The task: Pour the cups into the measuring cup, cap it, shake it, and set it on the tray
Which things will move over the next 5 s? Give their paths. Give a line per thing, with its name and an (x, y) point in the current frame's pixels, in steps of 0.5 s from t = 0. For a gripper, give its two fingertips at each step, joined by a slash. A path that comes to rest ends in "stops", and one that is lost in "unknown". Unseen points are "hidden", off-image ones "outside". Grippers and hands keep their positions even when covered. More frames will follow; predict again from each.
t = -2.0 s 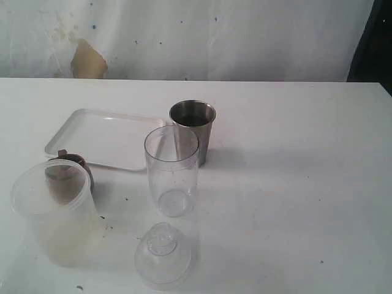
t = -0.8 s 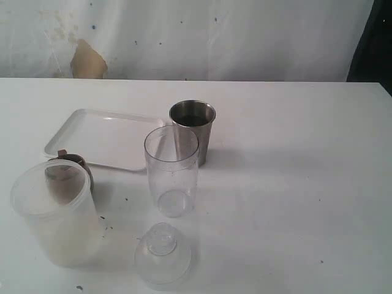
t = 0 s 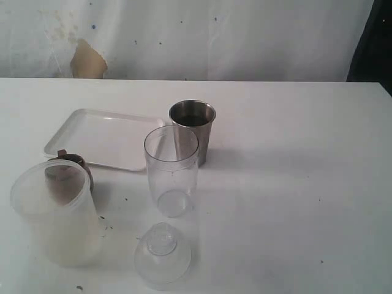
brown wooden cup: (69, 179) (69, 179) (69, 179) (69, 179) (69, 179) (69, 179) (70, 179) (69, 166) (55, 105) (127, 95) (139, 91)
translucent plastic tub: (57, 213) (57, 213) (57, 213) (59, 213) (67, 218) (70, 219) (71, 220) (77, 223) stops
gold coins and brown chunks: (64, 165) (64, 165) (64, 165) (64, 165) (64, 165) (64, 165) (65, 165) (64, 151) (44, 86) (124, 78) (142, 78)
robot's left gripper: outside outside (23, 107)/(30, 117) (42, 141)/(58, 172) (55, 146)/(72, 180) (61, 169)/(76, 199) (69, 161)/(86, 189) (83, 168)/(99, 190) (64, 110)/(82, 119) (138, 90)/(161, 117) (133, 80)/(162, 111)

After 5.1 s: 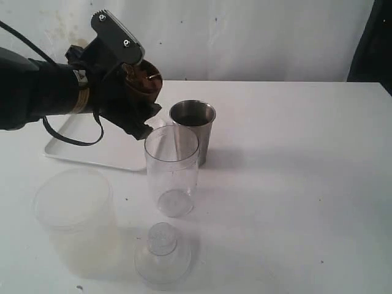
brown wooden cup: (138, 89) (130, 95) (127, 106) (127, 106) (128, 103) (135, 104) (140, 107) (144, 107) (152, 108) (155, 102) (156, 99)
gold coins and brown chunks: (141, 77) (141, 89) (145, 110) (159, 152) (173, 200) (173, 199) (173, 199) (174, 199) (175, 199) (174, 197) (173, 195)
small reddish-brown cube: hidden hidden hidden (190, 131) (221, 180) stops
small reddish-brown cube: hidden hidden hidden (196, 132) (227, 187) stops
robot's left gripper: (128, 77)/(158, 109) (124, 72)/(147, 112) (133, 79)/(146, 124) (134, 76)/(141, 123) (139, 76)/(140, 123) (143, 77)/(139, 123) (148, 78)/(139, 123) (154, 80)/(139, 123) (163, 83)/(139, 122) (179, 81)/(151, 116) (177, 79)/(145, 111)

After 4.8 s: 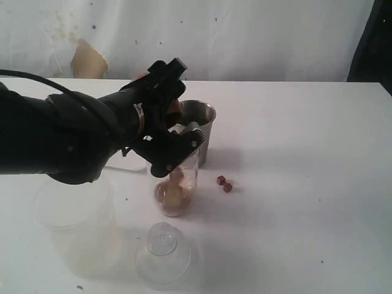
brown wooden cup: (157, 101) (156, 97) (143, 77) (101, 100) (59, 124) (32, 150) (56, 180) stops
robot's left gripper: (174, 81)/(144, 113) (176, 77)/(143, 108) (139, 44)/(136, 94) (32, 24)/(80, 51) (5, 90)/(35, 108) (37, 142)/(57, 159) (67, 173)/(82, 196) (62, 162)/(80, 185) (36, 108)/(51, 116) outside outside

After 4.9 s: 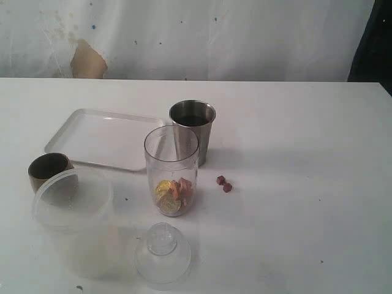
robot's right gripper: outside outside outside outside outside outside outside outside (281, 107)/(281, 107) (221, 157)/(235, 147) (206, 149)/(231, 134)

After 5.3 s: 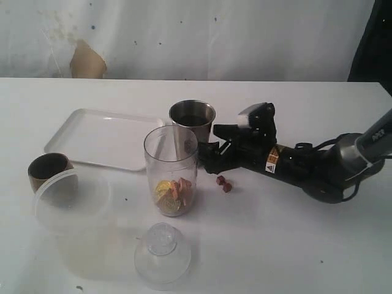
steel cup: (192, 133) (192, 133) (193, 132) (209, 119) (229, 102) (225, 107) (218, 119) (223, 111) (226, 106) (228, 99) (225, 95)
clear measuring cup: (171, 170) (164, 169) stops
gold coins and brown chunks: (174, 196) (167, 195) stops
robot's right gripper: (187, 146)/(212, 130) (169, 138)/(194, 121) (168, 139)/(190, 125) (185, 130)/(207, 112) (204, 116)/(229, 91) (203, 125)/(228, 92) (196, 145)/(218, 107) (205, 135)/(224, 93) (210, 127)/(228, 85) (212, 127)/(227, 83) (211, 119)/(225, 73)

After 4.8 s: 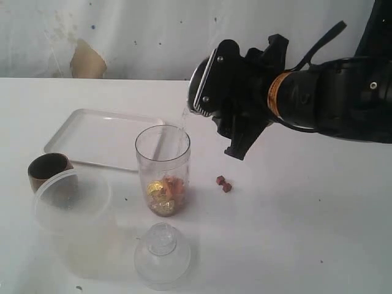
steel cup: (229, 94) (223, 92) (224, 84) (223, 80) (216, 79) (206, 75) (197, 67) (188, 61) (187, 92) (186, 109) (186, 110)
robot's right gripper: (214, 118)/(229, 73) (206, 110)/(218, 63) (210, 106)/(218, 57) (211, 103)/(216, 54) (206, 103)/(220, 55) (188, 92)/(218, 58) (184, 77)/(209, 59) (161, 68)/(179, 54) (168, 115)/(185, 99) (168, 116)/(185, 101) (164, 119)/(186, 105)

